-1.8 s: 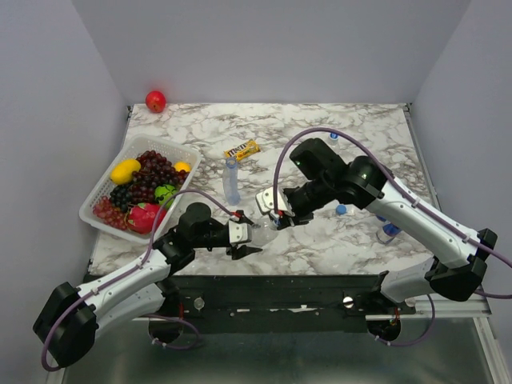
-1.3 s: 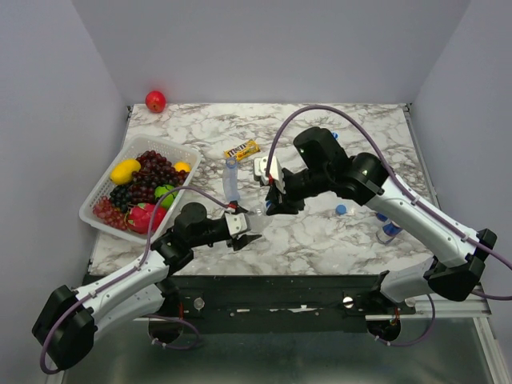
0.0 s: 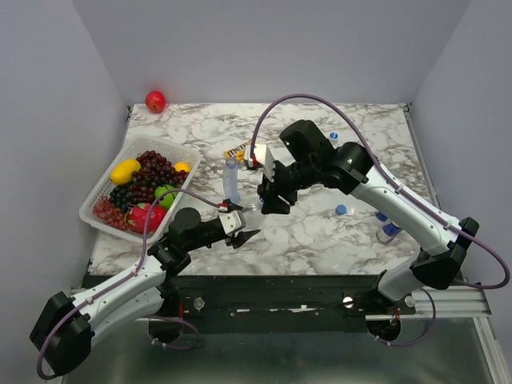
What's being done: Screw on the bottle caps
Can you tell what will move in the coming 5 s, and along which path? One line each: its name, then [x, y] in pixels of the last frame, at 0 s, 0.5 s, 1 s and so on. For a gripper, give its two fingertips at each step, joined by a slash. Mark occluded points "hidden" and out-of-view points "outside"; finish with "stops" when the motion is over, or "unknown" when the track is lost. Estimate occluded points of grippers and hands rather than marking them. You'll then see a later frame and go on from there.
blue and white bottle cap: [262, 200] [266, 204] [268, 206] [267, 204] [266, 203] [265, 201] hidden hidden hidden [269, 195] [268, 190]
robot's left gripper: [253, 210]/[261, 229] [256, 216]/[262, 236] [260, 220]/[264, 240] [257, 218]/[263, 238] [258, 221]/[263, 240] [257, 216]/[262, 235] [253, 213]/[260, 231] [253, 209]/[259, 228] [256, 217]/[260, 237] [258, 216]/[262, 235] [255, 213]/[260, 231]
robot's right gripper: [262, 211]/[264, 194] [280, 216]/[279, 182] [274, 226]/[261, 193] [278, 232]/[263, 199] [275, 230]/[260, 197] [273, 229]/[258, 198] [270, 223]/[258, 192] [273, 223]/[264, 192] [274, 210]/[267, 176] [273, 223]/[261, 191] [274, 220]/[264, 188]

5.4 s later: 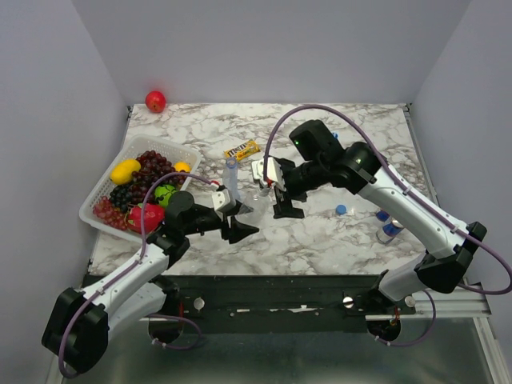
blue and white bottle cap: [268, 188] [272, 200] [274, 197] [273, 194] [272, 190] [274, 190] [277, 191] [282, 201] [281, 203] [275, 197] [271, 190]
robot's left gripper: [254, 210]/[259, 228] [252, 215]/[255, 235] [254, 212]/[258, 231] [252, 209]/[257, 226] [250, 207]/[255, 225] [246, 204]/[252, 221] [245, 202]/[249, 222] [249, 210]/[250, 230] [250, 210]/[251, 230] [244, 205]/[248, 224] [234, 199]/[243, 217]
robot's right gripper: [274, 216]/[267, 184] [281, 210]/[271, 176] [280, 222]/[267, 190] [278, 218]/[269, 185] [277, 217]/[272, 185] [280, 219]/[278, 188] [294, 214]/[286, 180] [287, 211]/[278, 186] [287, 214]/[279, 196] [273, 198]/[271, 189] [260, 178]/[264, 179]

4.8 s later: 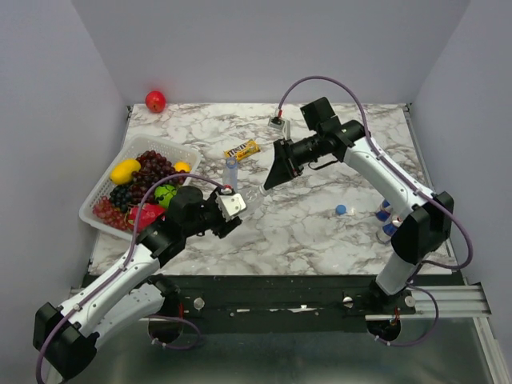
clear plastic bottle: [248, 200] [261, 203] [265, 206] [264, 204] [261, 197] [261, 192] [262, 187] [263, 176] [263, 163] [261, 164] [266, 177]
blue and white bottle cap: [266, 188] [282, 194] [287, 199] [286, 197] [282, 188] [283, 181] [283, 174] [281, 159] [276, 138] [277, 140] [283, 157]
robot's left gripper: [234, 202]/[243, 220] [248, 202]/[253, 222] [254, 203]/[256, 224] [254, 203]/[256, 225] [248, 193]/[254, 214] [238, 180]/[248, 198] [255, 187]/[259, 207] [255, 188]/[260, 208] [254, 174]/[266, 191] [248, 170]/[259, 186] [259, 183]/[265, 202]
robot's right gripper: [264, 187]/[266, 186] [294, 178]/[290, 157] [293, 201]/[287, 180] [288, 210]/[281, 191] [279, 188]/[280, 179] [277, 158]/[286, 149] [288, 179]/[285, 156] [280, 177]/[278, 167] [273, 144]/[277, 140] [282, 136]/[292, 128] [276, 152]/[278, 139]

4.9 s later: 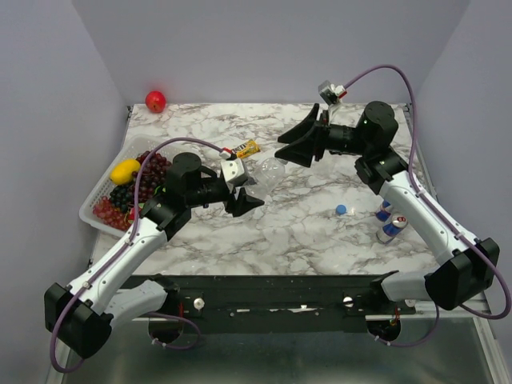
clear plastic bottle: [266, 177] [266, 176] [271, 162] [274, 161] [282, 166] [275, 164] stops
blue and white bottle cap: [283, 158] [282, 156] hidden hidden [285, 140] [277, 143] [277, 146] [277, 146] hidden [277, 146] hidden
robot's left gripper: [259, 183]/[265, 202] [259, 183]/[265, 201] [266, 172]/[279, 188] [264, 171]/[283, 193] [247, 179]/[262, 206] [206, 145]/[229, 168] [192, 140]/[216, 162] [195, 143]/[218, 165] [184, 146]/[209, 166] [166, 155]/[194, 171] [171, 162]/[196, 180]
robot's right gripper: [276, 152]/[278, 139] [278, 153]/[279, 147] [268, 134]/[272, 129] [271, 130]/[278, 126] [275, 142]/[281, 135] [269, 145]/[273, 138] [268, 149]/[273, 142] [266, 148]/[275, 136] [258, 139]/[267, 120] [231, 178]/[234, 155] [222, 167]/[224, 158]

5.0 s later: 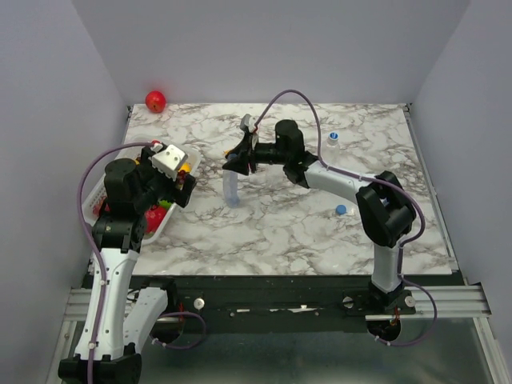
slim blue-tinted bottle: [231, 183] [232, 176] [230, 175] [230, 177] [230, 179] [230, 186] [230, 187] [229, 187] [233, 194] [248, 222] [254, 231]
plain blue bottle cap: [341, 210] [341, 210] [341, 210] [341, 210] [341, 210] [341, 210] [341, 210] hidden hidden [309, 194] [285, 215]
robot's left gripper: [171, 162]/[196, 180] [206, 181]/[224, 200] [224, 173]/[239, 191] [232, 176]/[240, 187] [233, 181]/[239, 192] [233, 188]/[238, 198] [232, 189]/[236, 200] [231, 189]/[236, 199] [231, 188]/[235, 199] [250, 221]/[251, 233] [261, 232]/[260, 245]
robot's right gripper: [222, 167]/[224, 158] [227, 149]/[230, 140] [223, 154]/[226, 146] [223, 156]/[226, 148] [286, 160]/[296, 132] [334, 219]/[337, 204] [338, 214]/[341, 200] [340, 213]/[343, 200] [341, 211]/[342, 203] [321, 194]/[321, 184] [284, 222]/[280, 211]

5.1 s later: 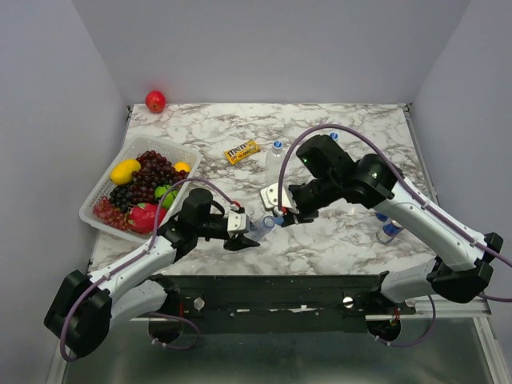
slim blue-tinted bottle: [255, 232] [255, 230] [253, 230] [253, 230] [252, 228] [251, 221] [252, 219] [255, 220] [256, 218] [255, 215] [254, 212]
plain blue bottle cap: [278, 220] [269, 217] hidden hidden [265, 217] hidden hidden [263, 203] [263, 200] [261, 195] [259, 190]
robot's left gripper: [261, 231]/[261, 244] [262, 231]/[261, 243] [261, 229]/[261, 242] [259, 229]/[259, 242] [259, 226]/[260, 238] [256, 222]/[258, 232] [258, 215]/[261, 227] [261, 222]/[262, 234] [262, 219]/[263, 230] [259, 212]/[262, 223] [259, 214]/[261, 225]
robot's right gripper: [281, 223]/[277, 212] [274, 221]/[270, 210] [272, 221]/[267, 211] [274, 220]/[268, 210] [269, 218]/[265, 208] [261, 213]/[260, 199] [266, 217]/[265, 184] [274, 222]/[266, 186] [264, 224]/[253, 190] [262, 220]/[252, 186] [257, 218]/[248, 184]

